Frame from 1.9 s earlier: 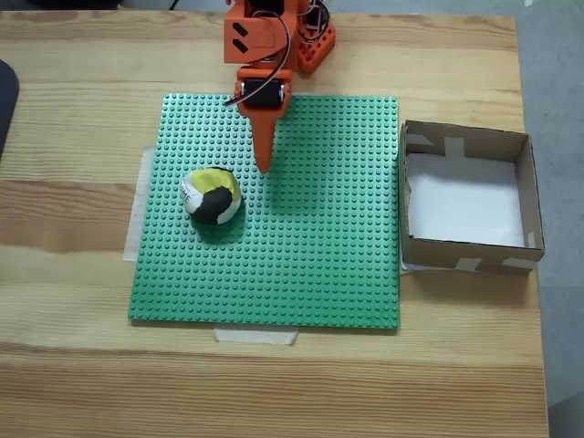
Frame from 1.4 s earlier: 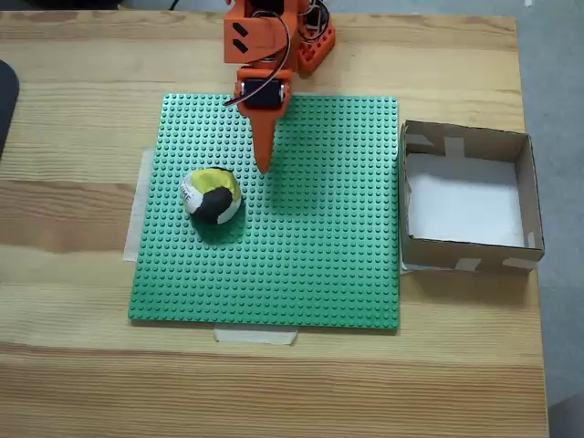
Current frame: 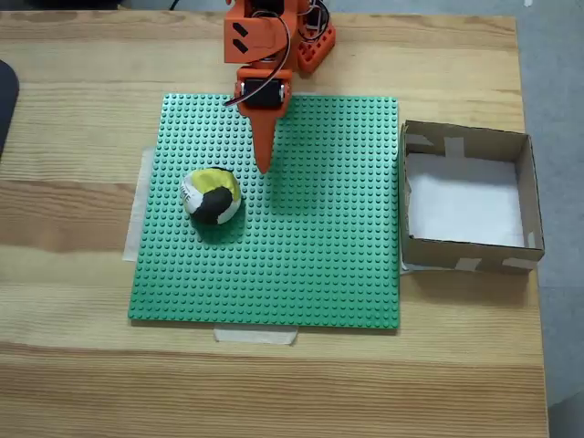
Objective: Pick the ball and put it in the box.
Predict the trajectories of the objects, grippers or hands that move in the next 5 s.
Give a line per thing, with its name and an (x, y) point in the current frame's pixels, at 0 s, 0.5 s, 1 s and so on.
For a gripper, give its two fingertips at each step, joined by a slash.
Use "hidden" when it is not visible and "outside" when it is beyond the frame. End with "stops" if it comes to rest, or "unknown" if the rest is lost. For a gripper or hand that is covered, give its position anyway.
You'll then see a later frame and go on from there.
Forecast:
orange robot gripper: (264, 172)/(265, 170) (264, 172)/(265, 170) (264, 172)/(265, 170) (264, 172)/(265, 170) (264, 172)/(265, 170) (264, 172)/(265, 170) (264, 172)/(265, 170) (264, 172)/(265, 170) (264, 172)/(265, 170) (263, 172)/(264, 169) (250, 165)/(251, 163)

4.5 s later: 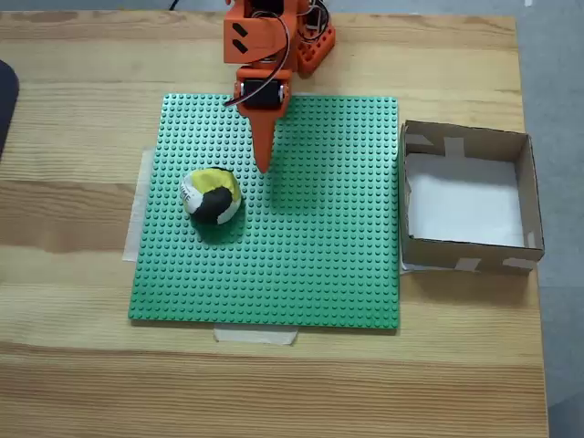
orange robot gripper: (263, 172)/(264, 169) (250, 165)/(251, 163) (237, 159)/(239, 157) (221, 156)/(225, 155) (205, 159)/(213, 156) (201, 179)/(212, 160) (196, 199)/(211, 164) (193, 216)/(210, 170) (197, 222)/(211, 178) (198, 223)/(210, 183) (196, 224)/(209, 187)

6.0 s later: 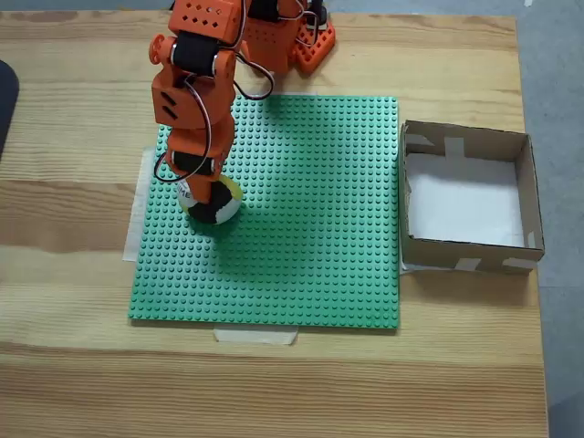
yellow, black and white ball: (210, 198) (212, 201) (213, 204) (219, 215) (259, 223) (331, 216) (410, 189) (468, 154) (480, 145) stops
orange robot gripper: (204, 203)/(210, 186) (206, 205)/(211, 189) (207, 207)/(212, 192) (214, 217)/(218, 203) (258, 226)/(259, 214) (332, 219)/(329, 207) (413, 191)/(405, 181) (473, 155)/(461, 148) (485, 146)/(472, 140) stops

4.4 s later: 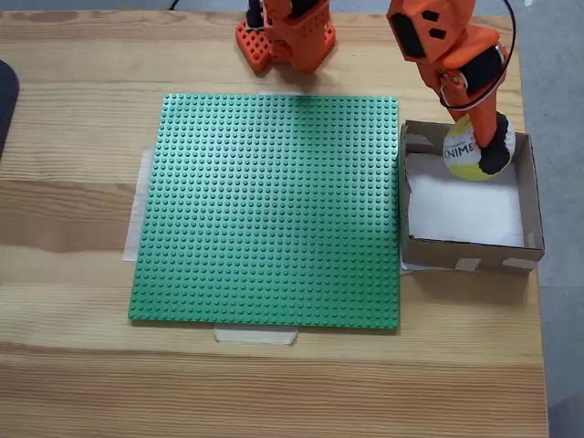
yellow, black and white ball: (479, 146) (479, 144) (481, 147) (474, 176) (467, 203) stops
orange robot gripper: (484, 147)/(471, 141) (484, 145)/(471, 139) (494, 146)/(475, 135) (496, 151)/(475, 139) (487, 153)/(468, 142) (448, 145)/(438, 138) (359, 144)/(356, 141) (299, 144)/(299, 142) (284, 146)/(284, 143) (279, 150)/(280, 147) (275, 154)/(275, 151)

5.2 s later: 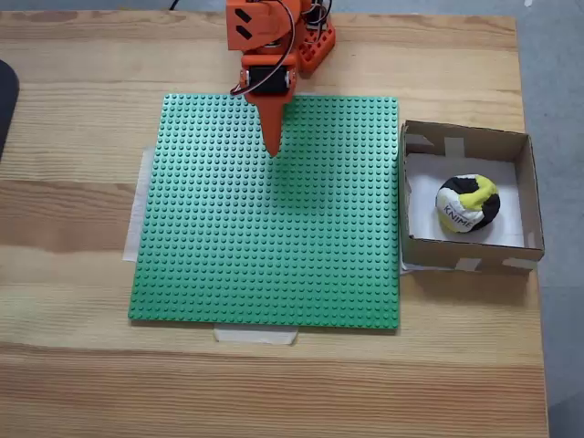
orange robot gripper: (273, 155)/(274, 152) (274, 162)/(275, 159) (272, 168)/(273, 165) (268, 170)/(269, 167) (267, 170)/(267, 167) stops

